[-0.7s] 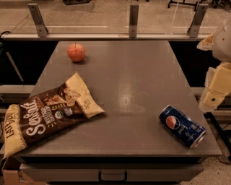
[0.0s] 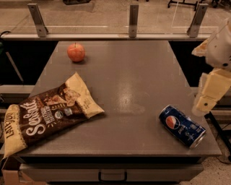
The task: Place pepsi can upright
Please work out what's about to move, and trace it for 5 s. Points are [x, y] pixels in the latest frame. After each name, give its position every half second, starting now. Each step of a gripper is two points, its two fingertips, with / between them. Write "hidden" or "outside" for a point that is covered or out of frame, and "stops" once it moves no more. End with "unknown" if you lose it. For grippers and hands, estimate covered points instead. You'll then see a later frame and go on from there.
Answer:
blue pepsi can: [182, 126] [182, 126] [183, 126] [183, 123] [184, 117] [174, 103] [164, 88] [155, 79] [152, 82] [153, 87] [152, 93]
robot gripper: [197, 113]/[193, 53] [184, 122]/[186, 68] [176, 128]/[184, 87] [171, 129]/[183, 103] [168, 124]/[179, 108] [161, 109]/[170, 91] [154, 94]/[160, 73] [149, 85]/[152, 62] [150, 89]/[149, 65] [152, 94]/[148, 70] [153, 101]/[146, 77]

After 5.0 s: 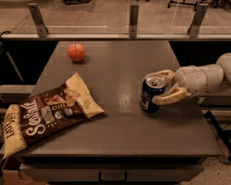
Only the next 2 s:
blue pepsi can: [152, 93] [153, 96] [154, 97] [155, 96] [156, 96]
robot gripper: [153, 101]/[146, 77] [155, 105]/[145, 82] [173, 104]/[159, 73] [198, 100]/[181, 57] [224, 96]/[204, 41]

